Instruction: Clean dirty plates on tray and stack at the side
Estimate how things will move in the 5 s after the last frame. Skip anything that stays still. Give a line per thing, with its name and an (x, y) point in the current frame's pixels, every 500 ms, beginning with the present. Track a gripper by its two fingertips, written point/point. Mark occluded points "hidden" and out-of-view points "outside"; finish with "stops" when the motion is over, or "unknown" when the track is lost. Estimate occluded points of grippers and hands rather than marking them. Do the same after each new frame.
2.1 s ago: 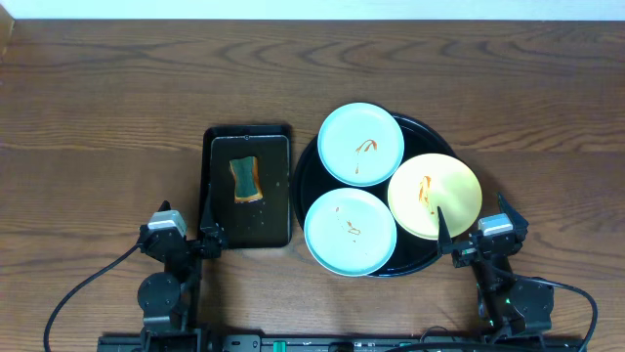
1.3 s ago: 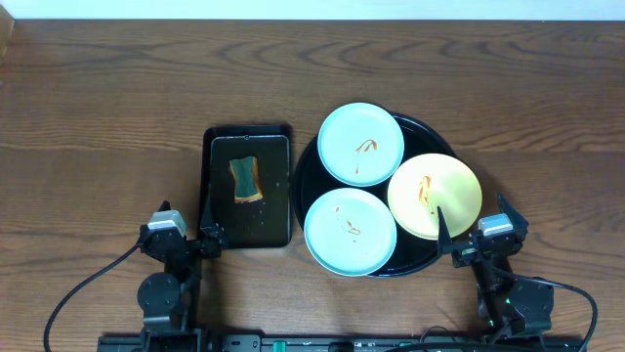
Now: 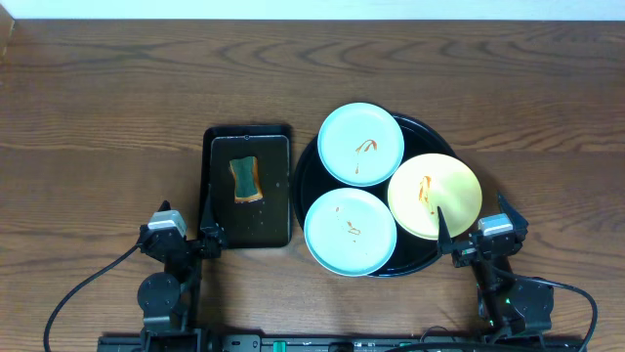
robot's left gripper: (168, 203)/(208, 198) (171, 210)/(211, 204) (167, 205)/(209, 197) (166, 201)/(209, 192) (182, 165)/(222, 159) (217, 164)/(261, 163) (227, 182)/(259, 179) (234, 176)/(255, 174) (242, 173)/(244, 173) (237, 174)/(239, 174) (242, 185)/(244, 185)
robot's right gripper: (439, 208)/(493, 195) (440, 207)/(493, 197) (442, 210)/(493, 206) (427, 201)/(472, 202) (396, 213)/(431, 213) (383, 228)/(414, 235) (383, 227)/(411, 234) (378, 234)/(405, 241) stops

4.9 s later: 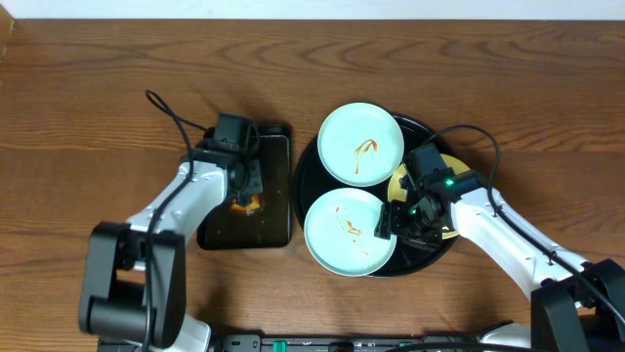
green and orange sponge: (245, 191) (245, 190) (241, 171) (234, 149) (228, 141) (227, 137) (238, 158) (244, 172) (251, 186) (280, 198) (316, 210)
robot's left gripper: (241, 184)/(243, 184) (242, 185)/(244, 185) (233, 164)/(235, 164) (222, 143)/(227, 142) (216, 138)/(221, 137) (215, 134)/(221, 133) (230, 154)/(233, 154) (249, 180)/(251, 180) (250, 182)/(252, 182) (302, 173)/(304, 173) (369, 216)/(370, 216)
robot's right gripper: (376, 233)/(405, 240) (378, 234)/(404, 241) (379, 232)/(403, 239) (376, 237)/(393, 240) (381, 237)/(389, 239) stops

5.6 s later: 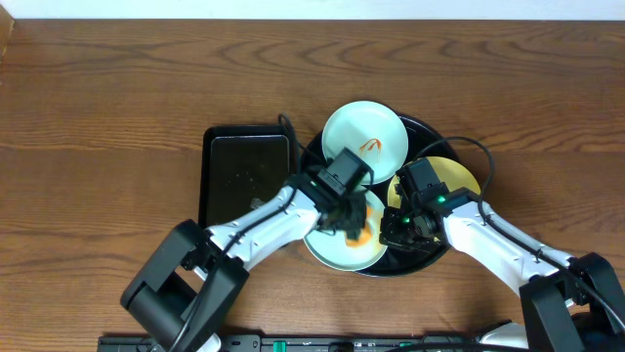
green and orange sponge: (358, 225) (340, 216) (347, 229) (350, 230) (311, 199) (263, 189) (258, 193) stops
light blue plate: (346, 226) (344, 230) (344, 233) (345, 233) (345, 233) (347, 231) (356, 226) (371, 207) (381, 188) (377, 171) (414, 155)
robot's left gripper: (350, 214)/(351, 214) (325, 214)/(326, 214) (352, 208)/(354, 209) (347, 226)/(348, 226) (311, 187)/(313, 187) (253, 181)/(255, 181) (251, 188)/(253, 187) stops
robot's right gripper: (385, 240)/(385, 240) (385, 241)/(385, 241) (386, 241)/(386, 241) (385, 242)/(385, 242) (384, 243)/(390, 245) (384, 240)/(384, 240) (395, 229)/(395, 229) (416, 195)/(416, 195) (424, 164)/(424, 164) (400, 148)/(400, 148) (410, 146)/(410, 146)

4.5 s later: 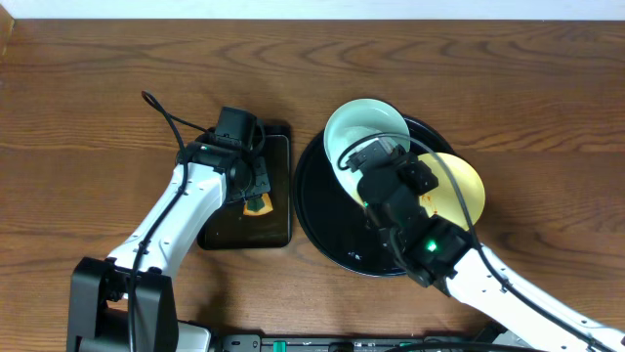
green and orange sponge: (256, 195) (256, 195) (256, 195) (256, 195) (256, 195) (256, 195) (256, 195) (256, 195) (260, 193) (285, 194) (350, 212)
light blue plate: (376, 170) (416, 154) (456, 137) (494, 147) (531, 170) (537, 173) stops
yellow plate: (437, 196) (437, 196) (437, 196) (437, 196) (437, 196) (437, 196) (436, 197) (429, 213) (413, 226) (392, 226) (373, 225)
robot's left gripper: (251, 187)/(253, 186) (251, 187)/(253, 186) (251, 187)/(253, 186) (251, 187)/(253, 186) (251, 187)/(253, 187) (251, 187)/(253, 187) (251, 188)/(252, 188) (251, 188)/(252, 188) (252, 188)/(254, 188) (285, 177)/(287, 177) (359, 206)/(361, 207)
robot's right gripper: (399, 147)/(399, 147) (413, 146)/(413, 146) (485, 139)/(485, 139) (583, 165)/(583, 165) (581, 182)/(588, 190) (493, 186)/(506, 197) (474, 204)/(481, 208) (470, 227)/(471, 228) (462, 244)/(462, 244) (433, 232)/(433, 232) (414, 228)/(414, 228)

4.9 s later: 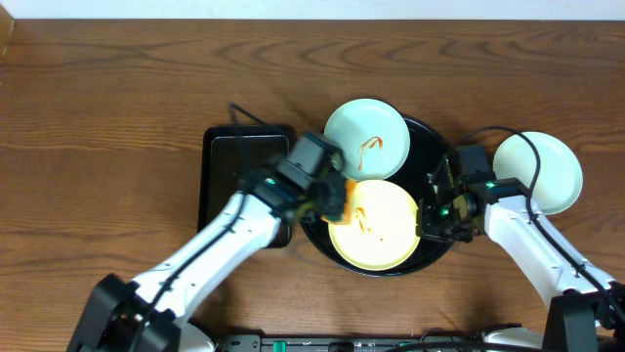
green and orange sponge: (339, 201) (380, 241) (366, 232) (363, 228) (363, 228) (353, 221) (333, 206) (332, 205) (330, 205) (303, 200) (269, 194)
yellow plate: (374, 225) (369, 225) (362, 223) (358, 221) (357, 221) stops
robot's left gripper: (342, 196)/(344, 197) (380, 234)/(382, 235) (362, 224)/(363, 224) (357, 220)/(359, 220) (357, 220)/(358, 221) (348, 216)/(350, 217) (331, 202)/(333, 202) (363, 231)/(365, 231) (324, 196)/(326, 196) (295, 179)/(297, 178) (244, 179)/(246, 178)
robot's right gripper: (418, 229)/(418, 229) (414, 228)/(414, 228) (415, 229)/(415, 229) (406, 220)/(416, 222) (396, 222)/(404, 223) (397, 226)/(397, 226) stops

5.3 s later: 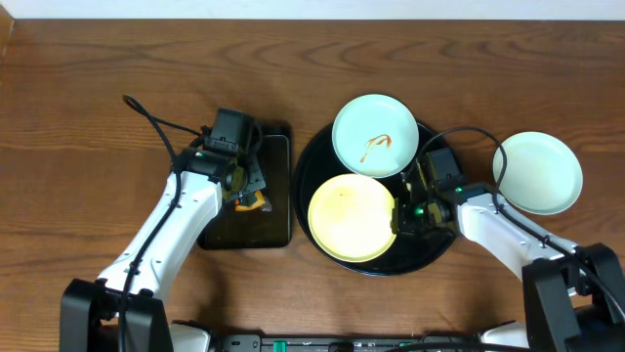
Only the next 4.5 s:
yellow plate: (353, 218) (344, 226) (375, 197) (406, 179) (412, 164) (415, 160) (419, 158) (417, 153) (409, 142) (446, 143)
robot's right gripper: (392, 225)/(392, 225) (383, 223)/(383, 223) (418, 191)/(418, 191) (455, 165)/(455, 165) (449, 148)/(449, 148) (454, 148)/(454, 148) (488, 156)/(488, 156) (452, 144)/(452, 144) (445, 135)/(445, 135) (485, 148)/(485, 148)

